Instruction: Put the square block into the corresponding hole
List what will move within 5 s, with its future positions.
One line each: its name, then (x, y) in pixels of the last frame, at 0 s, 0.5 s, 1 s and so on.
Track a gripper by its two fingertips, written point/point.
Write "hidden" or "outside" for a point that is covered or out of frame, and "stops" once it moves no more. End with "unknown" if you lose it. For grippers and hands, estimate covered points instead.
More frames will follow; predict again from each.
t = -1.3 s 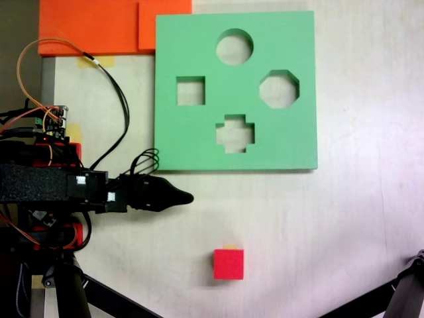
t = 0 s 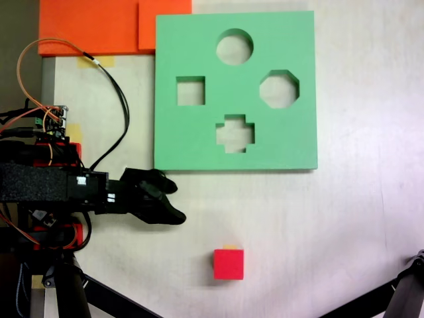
red square block: (229, 264) (229, 264) (229, 264) (229, 264) (229, 264) (228, 259) (227, 254) (221, 218) (212, 163) (204, 108) (198, 85)
gripper: (187, 208)/(161, 194) (151, 230)/(130, 204) (173, 252)/(140, 208) (233, 269)/(186, 215) (240, 275)/(197, 222) (241, 280)/(202, 230) (214, 258)/(195, 232) (205, 254)/(187, 228) (200, 171)/(170, 155) (206, 120)/(174, 113) (200, 99)/(168, 95)

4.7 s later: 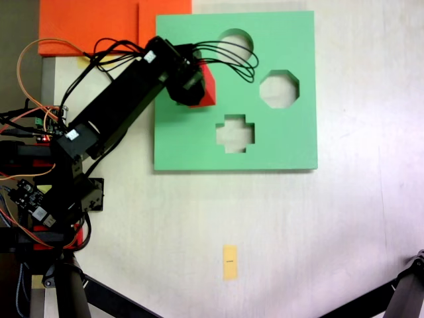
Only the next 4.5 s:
red square block: (200, 85) (196, 85) (192, 85) (189, 86) stops
gripper: (207, 106)/(175, 101) (200, 99)/(167, 95) (200, 101)/(168, 96) (200, 106)/(169, 100) (223, 106)/(169, 95) (199, 114)/(145, 114) (213, 194)/(172, 189) (194, 191)/(163, 190) (190, 191)/(161, 190) (190, 191)/(161, 190)

